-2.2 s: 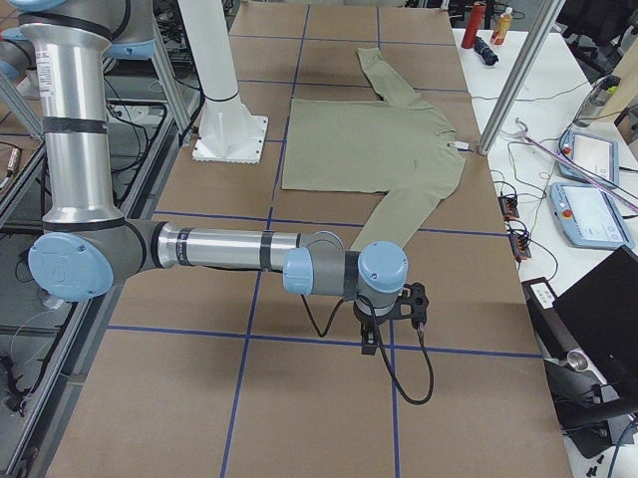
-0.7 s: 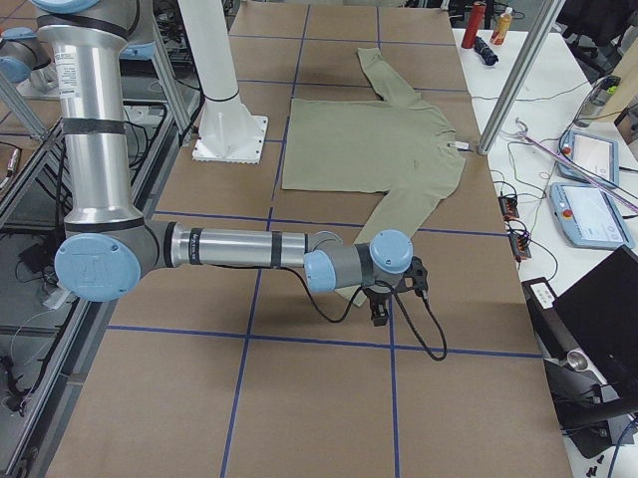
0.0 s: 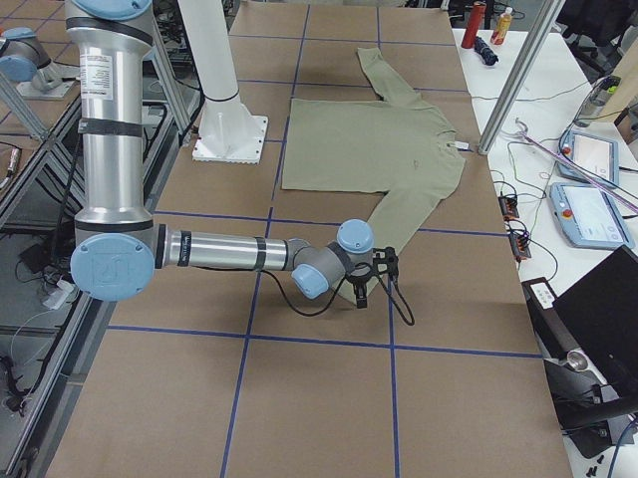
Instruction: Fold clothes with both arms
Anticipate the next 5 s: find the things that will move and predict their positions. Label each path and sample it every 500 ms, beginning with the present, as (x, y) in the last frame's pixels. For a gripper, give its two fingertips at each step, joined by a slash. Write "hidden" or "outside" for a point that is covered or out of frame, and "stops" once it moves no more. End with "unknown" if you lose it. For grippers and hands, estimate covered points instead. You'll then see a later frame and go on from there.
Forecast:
olive green long-sleeve shirt: (378, 154) (378, 154) (378, 154) (378, 154) (378, 154) (378, 153) (378, 152) (377, 148) (377, 145) (374, 142) (372, 141)
robot's right gripper: (358, 275)/(362, 303) (353, 278)/(356, 306) (351, 278)/(354, 305) (349, 279)/(351, 306) (348, 284)/(350, 304) (351, 289)/(351, 290) (368, 259)/(368, 260) (406, 181)/(406, 182) (410, 113)/(410, 114) (388, 99)/(388, 99) (380, 89)/(380, 90)

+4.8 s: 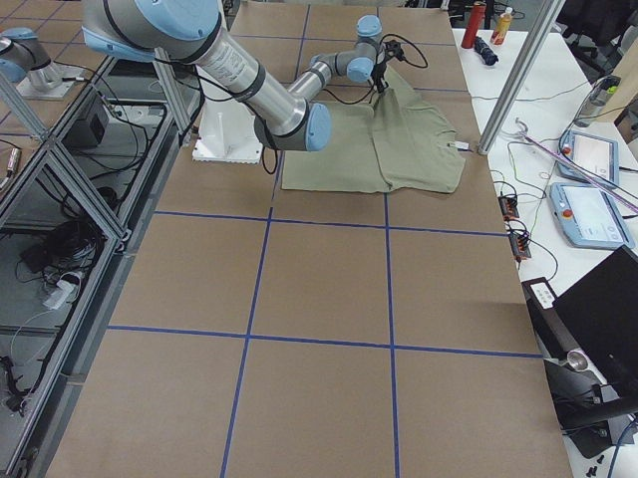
robot's left gripper: outside outside outside/(379, 5) (377, 17)/(375, 26) (365, 35)/(368, 44) (366, 42)/(370, 51) (367, 44)/(371, 53) (366, 46)/(370, 54) (368, 49)/(369, 54) (369, 51)/(369, 51) (376, 50)/(376, 50)
robot's right gripper: (381, 92)/(381, 93) (379, 79)/(382, 85) (376, 69)/(383, 86) (382, 88)/(385, 105) (385, 121)/(390, 137) (385, 130)/(390, 147) (384, 131)/(390, 148) (383, 130)/(389, 147) (383, 129)/(389, 146) (383, 130)/(388, 147) (377, 139)/(381, 158)

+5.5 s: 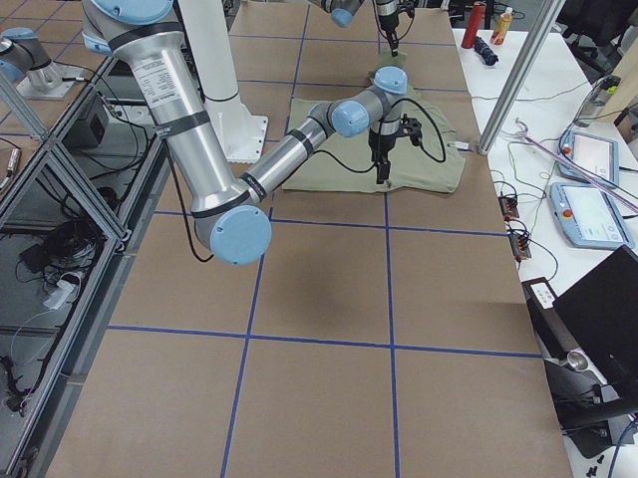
robot's left gripper: (394, 56)/(394, 57) (403, 82)/(403, 82) (389, 117)/(390, 117) (381, 136)/(382, 136) (361, 145)/(368, 151) (362, 122)/(367, 129) (353, 79)/(354, 87) (351, 64)/(350, 72) stops
robot's right gripper: (374, 163)/(379, 183) (372, 187)/(378, 210) (372, 196)/(376, 220) (372, 196)/(377, 220) (373, 194)/(378, 218) (364, 177)/(366, 200) (326, 167)/(323, 189) (296, 173)/(292, 192) (291, 173)/(288, 191) (288, 176)/(285, 192) (287, 179)/(285, 194)

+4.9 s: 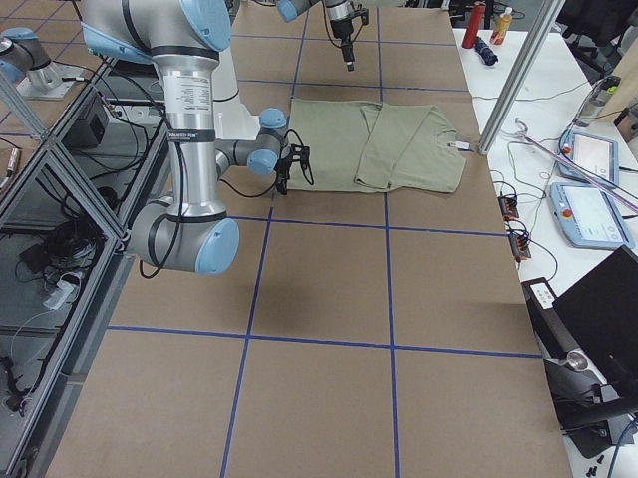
robot's left gripper: (353, 63)/(352, 71) (353, 63)/(352, 71) (350, 64)/(349, 74) (324, 77)/(325, 88) (302, 89)/(304, 99) (292, 95)/(294, 106) (292, 98)/(294, 108) (293, 99)/(295, 107) (295, 101)/(296, 107) (295, 104)/(295, 105) (293, 95)/(293, 95)
robot's right gripper: (287, 179)/(285, 194) (286, 185)/(285, 187) (286, 178)/(286, 178) (287, 167)/(287, 168) (288, 165)/(288, 166) (289, 165)/(289, 165) (290, 165)/(290, 165) (290, 165)/(290, 165) (290, 165)/(290, 166) (290, 165)/(290, 166) (286, 161)/(286, 162)

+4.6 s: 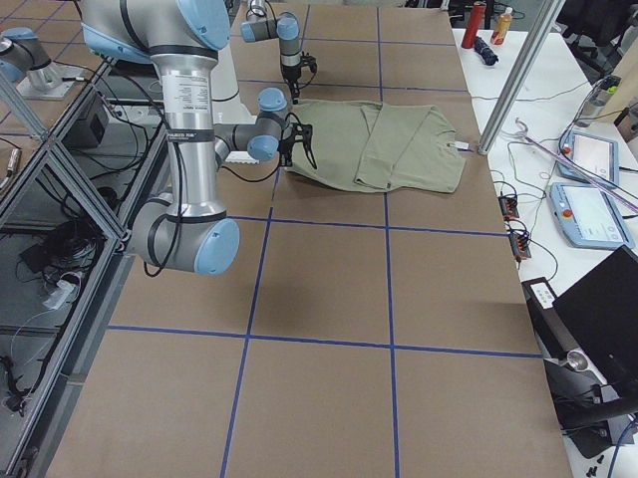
olive green long-sleeve shirt: (373, 144) (369, 141) (358, 141) (347, 142) (357, 143) (366, 144) (370, 145) stops
robot's left gripper: (295, 104)/(295, 104) (290, 91)/(290, 91) (266, 77)/(266, 77) (267, 70)/(267, 70) (314, 66)/(314, 67) (353, 69)/(354, 69) (376, 82)/(376, 82) (385, 85)/(385, 85) (388, 87)/(388, 87) (388, 88)/(389, 89) (387, 82)/(392, 92)
robot's right gripper: (290, 165)/(290, 166) (281, 160)/(281, 160) (256, 147)/(256, 148) (264, 142)/(264, 143) (314, 138)/(313, 139) (360, 142)/(360, 143) (389, 151)/(389, 151) (401, 161)/(401, 162) (405, 162)/(405, 163) (406, 162)/(406, 164) (406, 154)/(400, 171)

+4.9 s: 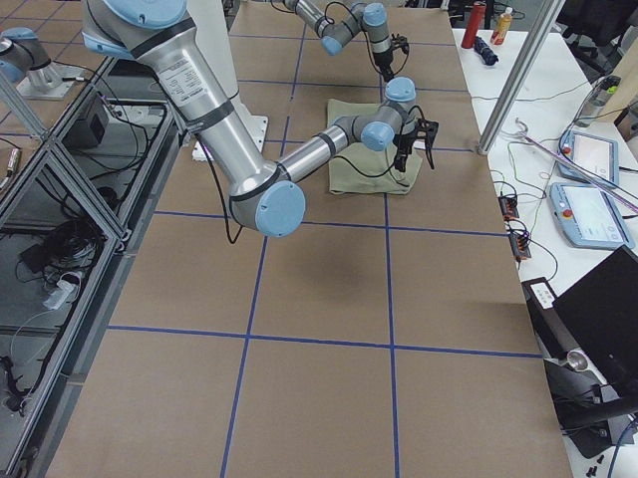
olive green long-sleeve shirt: (373, 147) (373, 147) (373, 147) (373, 147) (373, 147) (353, 156) (330, 166) (323, 168) (315, 169) (310, 170) (310, 170)
robot's left gripper: (387, 83)/(392, 92) (387, 79)/(392, 89) (386, 77)/(391, 87) (386, 76)/(391, 86) (387, 76)/(391, 86) (386, 75)/(391, 85) (384, 71)/(389, 80) (384, 70)/(388, 79) (369, 74)/(372, 82) (326, 98)/(332, 106) (308, 110)/(316, 119)
robot's right gripper: (408, 156)/(403, 171) (372, 153)/(367, 174) (348, 172)/(343, 191) (341, 178)/(337, 194) (333, 192)/(333, 193) (314, 189)/(314, 190) (262, 184)/(262, 184) (233, 174)/(233, 175) (258, 156)/(254, 172) (308, 137)/(301, 160) (320, 132)/(313, 155)

